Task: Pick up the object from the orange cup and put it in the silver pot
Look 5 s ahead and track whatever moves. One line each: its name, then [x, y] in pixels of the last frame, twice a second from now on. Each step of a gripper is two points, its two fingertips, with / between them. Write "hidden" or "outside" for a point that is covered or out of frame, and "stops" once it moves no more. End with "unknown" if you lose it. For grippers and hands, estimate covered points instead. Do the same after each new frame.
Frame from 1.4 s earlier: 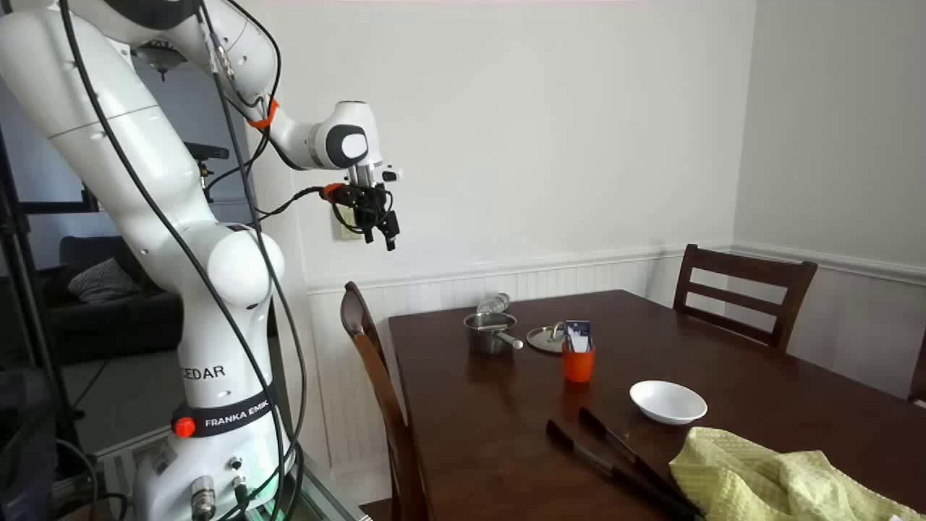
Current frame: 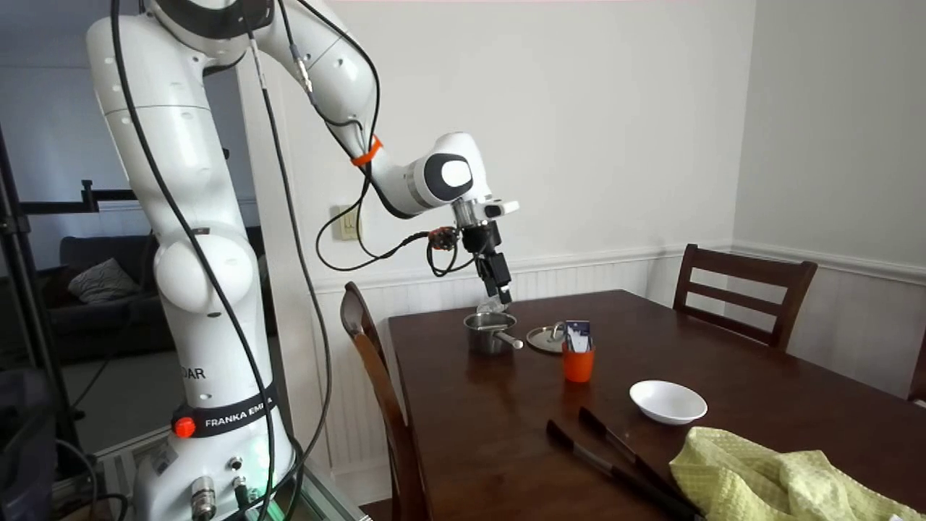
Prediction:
blue and white packet: [579, 343] [579, 343] [579, 343] [579, 343] [579, 343] [579, 343] [579, 344] [576, 342] [582, 319] [549, 286] [509, 279]
gripper: [505, 301]/[492, 296] [546, 307]/[539, 293] [545, 310]/[539, 297] [573, 326]/[567, 314] [582, 320]/[576, 306] [579, 323]/[575, 308] [581, 338]/[579, 329] [580, 327]/[580, 326] [585, 310]/[584, 309] [558, 276]/[557, 275] [512, 270]/[512, 269]

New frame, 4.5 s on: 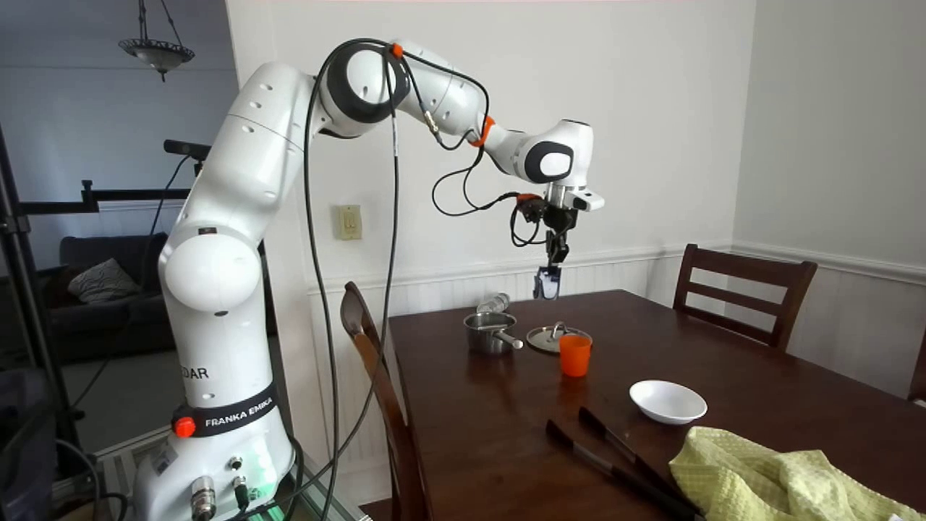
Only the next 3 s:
blue and white packet: [547, 284] [506, 278] [492, 290] [486, 303] [485, 313] [486, 321] [486, 329]
gripper: [553, 275]/[553, 274] [512, 270]/[512, 269] [500, 283]/[500, 281] [495, 296]/[495, 295] [493, 309]/[492, 308] [496, 316]/[496, 305] [506, 306]/[507, 290]

